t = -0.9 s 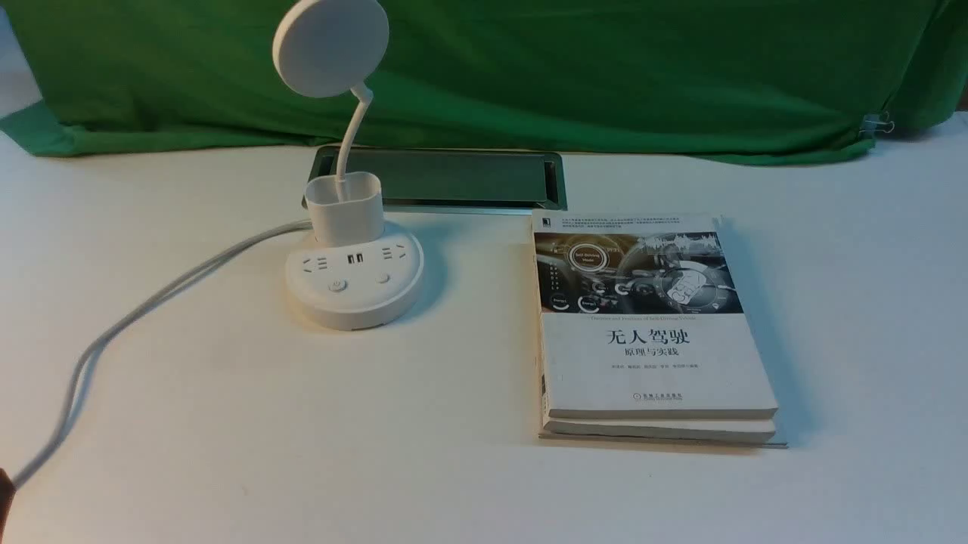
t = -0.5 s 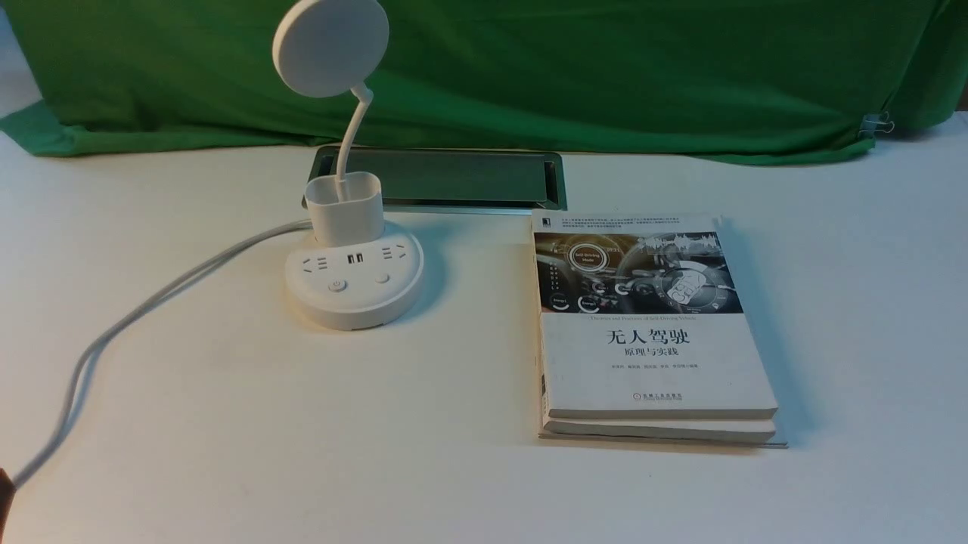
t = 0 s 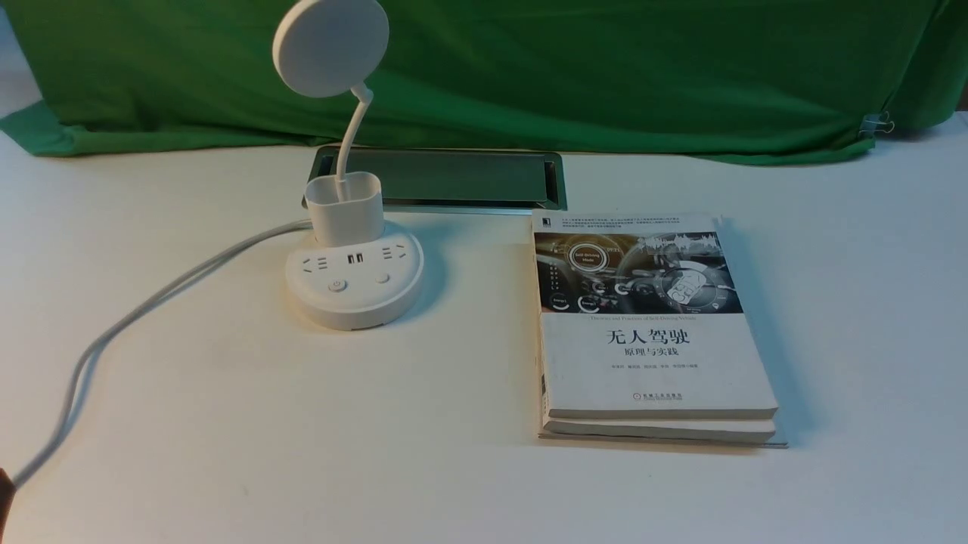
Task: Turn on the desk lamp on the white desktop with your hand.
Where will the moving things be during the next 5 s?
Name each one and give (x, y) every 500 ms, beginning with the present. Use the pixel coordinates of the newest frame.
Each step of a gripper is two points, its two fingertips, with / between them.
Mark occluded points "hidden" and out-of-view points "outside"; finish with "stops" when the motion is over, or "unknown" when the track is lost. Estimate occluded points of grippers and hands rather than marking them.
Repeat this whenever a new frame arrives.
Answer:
robot's left gripper: outside outside outside (23, 259)/(26, 259) (355, 373)/(358, 373) (375, 263)/(377, 263) (386, 256)/(389, 256) (385, 270)/(387, 271) (385, 285)/(387, 285) (385, 294)/(386, 294) (375, 281)/(378, 281)

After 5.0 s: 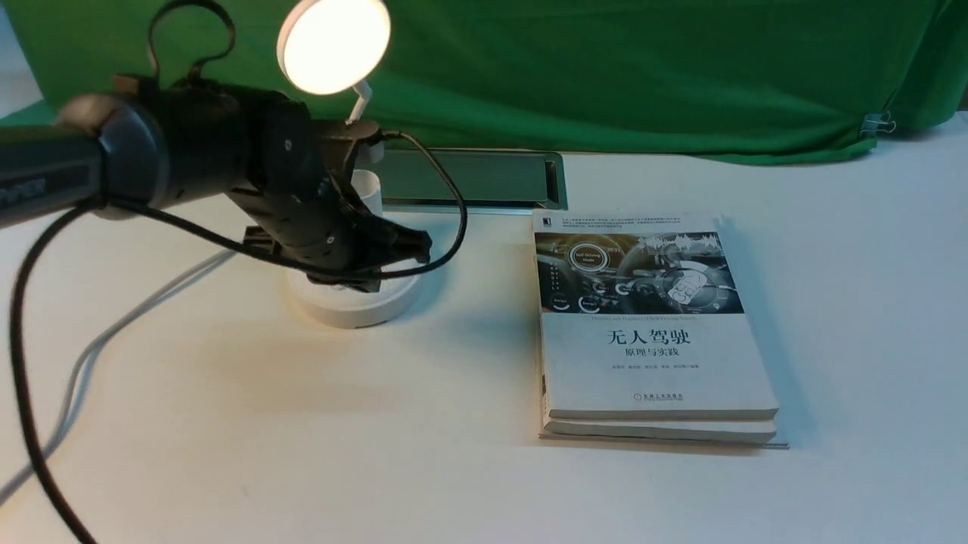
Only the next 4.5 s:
robot's left gripper: (375, 281)/(378, 281) (421, 261)/(423, 263) (195, 415)/(198, 417) (207, 517)/(210, 519) outside (47, 494)/(51, 494) stops

